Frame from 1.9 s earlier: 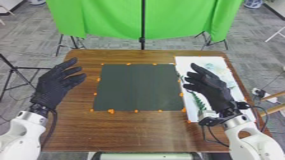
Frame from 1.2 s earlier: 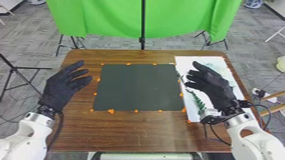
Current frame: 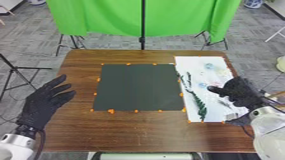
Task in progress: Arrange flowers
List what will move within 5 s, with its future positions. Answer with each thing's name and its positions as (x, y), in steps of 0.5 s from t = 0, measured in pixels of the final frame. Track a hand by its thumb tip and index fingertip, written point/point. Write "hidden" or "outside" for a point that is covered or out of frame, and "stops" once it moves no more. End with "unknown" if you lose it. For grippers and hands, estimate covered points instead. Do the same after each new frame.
bright green fern sprig: (199, 104) (199, 104) (199, 104) (199, 105) (200, 106) (203, 108) (205, 103) (194, 92) (162, 91) (130, 94) (116, 96)
left hand: (75, 92)/(71, 85) (75, 92)/(70, 85) (75, 90)/(71, 84) (76, 89)/(72, 83) (76, 90)/(72, 83) (75, 91)/(71, 84) (73, 91)/(68, 84) (64, 91)/(59, 84) (63, 94)/(59, 87) (67, 98)/(63, 91) (72, 97)/(69, 90)
right hand: (220, 96)/(208, 88) (213, 114)/(195, 107) (206, 117)/(193, 111) (200, 117)/(193, 112) (199, 117)/(195, 113) (202, 118)/(199, 115) (204, 113)/(201, 110) (194, 101)/(191, 98) (162, 99)/(159, 97) (131, 102)/(127, 99) (118, 105)/(113, 102)

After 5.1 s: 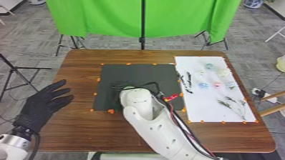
branched olive flower sprig: (233, 106) (233, 106) (233, 106) (233, 106) (233, 106) (233, 106) (233, 106) (233, 107) (233, 107) (223, 98) (183, 86)
left hand: (73, 97)/(70, 90) (79, 95)/(75, 88) (77, 96)/(73, 89) (72, 97)/(69, 90) (68, 98)/(65, 91) (67, 99)/(63, 92) (67, 99)/(62, 92) (67, 99)/(63, 92) stops
right hand: (117, 105)/(113, 102) (117, 109)/(109, 105) (147, 101)/(136, 97) (186, 90)/(172, 86) (224, 79)/(207, 75) (244, 92)/(227, 90) (251, 105)/(237, 104) (246, 109)/(235, 106) (242, 112)/(234, 109) (231, 103)/(224, 99) (189, 88)/(181, 84)

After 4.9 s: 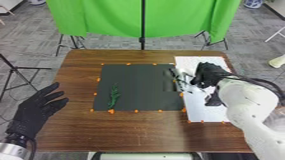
branched olive flower sprig: (193, 84) (142, 90) (140, 96) (138, 97) (138, 96) (138, 96) (135, 97) stops
right hand: (199, 86)/(191, 83) (149, 93)/(142, 90) (145, 99)/(139, 96) (146, 98)/(136, 88) (149, 102)/(140, 92) (144, 106)/(137, 100) (139, 109)/(133, 105) (146, 98)/(136, 91) (174, 83)/(161, 79) (193, 77)/(179, 76) (191, 83)/(182, 81)

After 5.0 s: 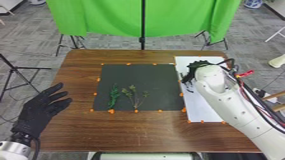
dark forked sprig: (187, 82) (187, 82) (183, 83) (182, 83) (182, 83) (182, 83) (182, 83) (182, 84) (183, 84) (183, 85) (177, 82)
right hand: (191, 83)/(182, 81) (189, 84)/(183, 82) (187, 85)/(180, 80) (187, 84)/(180, 78) (190, 84)/(181, 81) (188, 86)/(180, 83) (186, 88)/(179, 85) (184, 90)/(179, 87) (183, 92)/(180, 88) (186, 94)/(183, 88) (182, 91)/(178, 85)

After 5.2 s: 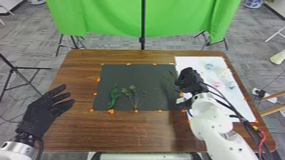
dark forked sprig: (174, 80) (165, 91) (159, 95) (156, 97) stops
right hand: (180, 89)/(175, 83) (171, 96)/(167, 91) (164, 103)/(160, 98) (162, 106)/(158, 102) (165, 106)/(161, 101) (167, 106)/(164, 100) (173, 106)/(170, 100) (175, 107)/(171, 102) (165, 110)/(159, 106) (164, 103)/(158, 99) (167, 97)/(157, 92)

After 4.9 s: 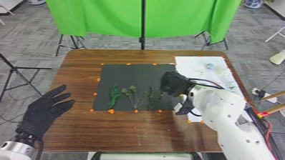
left hand: (74, 101)/(70, 94) (74, 101)/(70, 94) (74, 101)/(70, 94) (74, 101)/(70, 94) (74, 101)/(70, 94) (74, 102)/(70, 95) (74, 102)/(70, 95) (74, 102)/(70, 95) (73, 101)/(69, 94) (72, 100)/(68, 93) (65, 96)/(61, 89)
right hand: (169, 94)/(162, 90) (163, 107)/(146, 96) (163, 113)/(142, 100) (166, 115)/(144, 100) (169, 114)/(147, 100) (173, 111)/(152, 99) (184, 92)/(163, 82) (203, 87)/(188, 79) (211, 93)/(201, 85) (208, 97)/(202, 86) (204, 93)/(198, 82)

